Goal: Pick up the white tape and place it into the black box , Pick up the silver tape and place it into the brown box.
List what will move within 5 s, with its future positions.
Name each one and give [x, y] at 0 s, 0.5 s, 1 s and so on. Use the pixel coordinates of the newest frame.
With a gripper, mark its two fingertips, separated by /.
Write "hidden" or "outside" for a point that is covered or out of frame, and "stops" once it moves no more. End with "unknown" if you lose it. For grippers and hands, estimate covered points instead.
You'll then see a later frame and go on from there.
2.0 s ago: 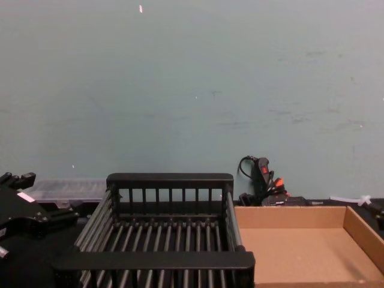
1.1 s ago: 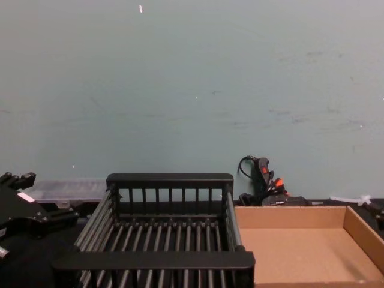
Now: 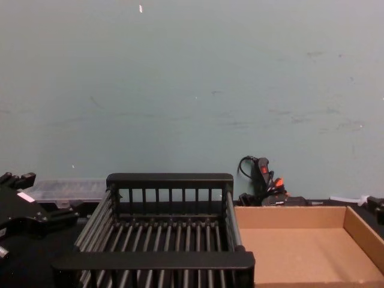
robot's right gripper: [371, 195]/outside [367, 208]/outside [361, 255]/outside outside outside outside outside outside outside outside [381, 276]/outside

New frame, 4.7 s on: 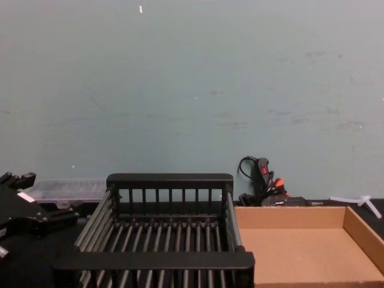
silver tape roll: hidden hidden [349, 210] [325, 194] [317, 214] [316, 235] [321, 242] [324, 241] stops
robot's right gripper: outside [377, 245]/[383, 241] [355, 187]/[362, 183] [329, 174]/[336, 170] [319, 201]/[325, 197] [317, 203]/[326, 197] [308, 208]/[333, 192] [302, 212]/[340, 188] [304, 204]/[343, 182] [308, 220]/[348, 200] [295, 278]/[336, 253]

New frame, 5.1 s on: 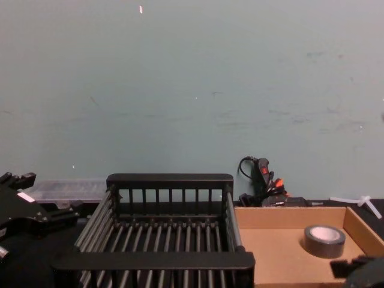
robot's right gripper: outside/[331, 265] outside outside outside outside outside outside outside outside outside outside

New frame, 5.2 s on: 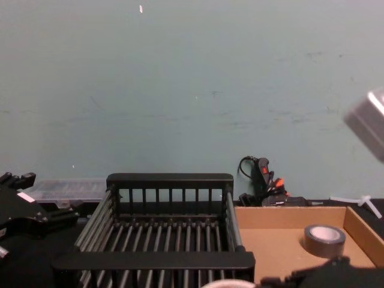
white tape roll: [231, 287] [228, 236] [221, 191] [197, 189] [181, 208] [181, 224] [184, 242] stops
robot's right gripper: outside/[262, 285] [252, 206]/[257, 202] [239, 159]/[243, 156] [213, 157]/[218, 154] [195, 184]/[200, 181] [195, 187]/[199, 183] [185, 192]/[205, 177] [178, 198]/[213, 172] [195, 178]/[232, 152] [277, 164]/[319, 142] [331, 194]/[376, 175]

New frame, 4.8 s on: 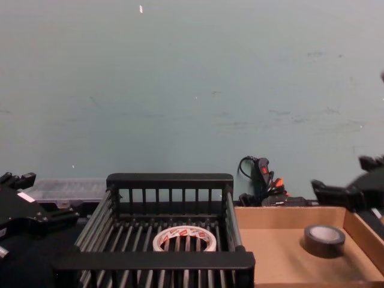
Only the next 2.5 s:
robot's right gripper: [315, 178]/[359, 158] [336, 203]/[382, 185] [335, 201]/[381, 183] stops

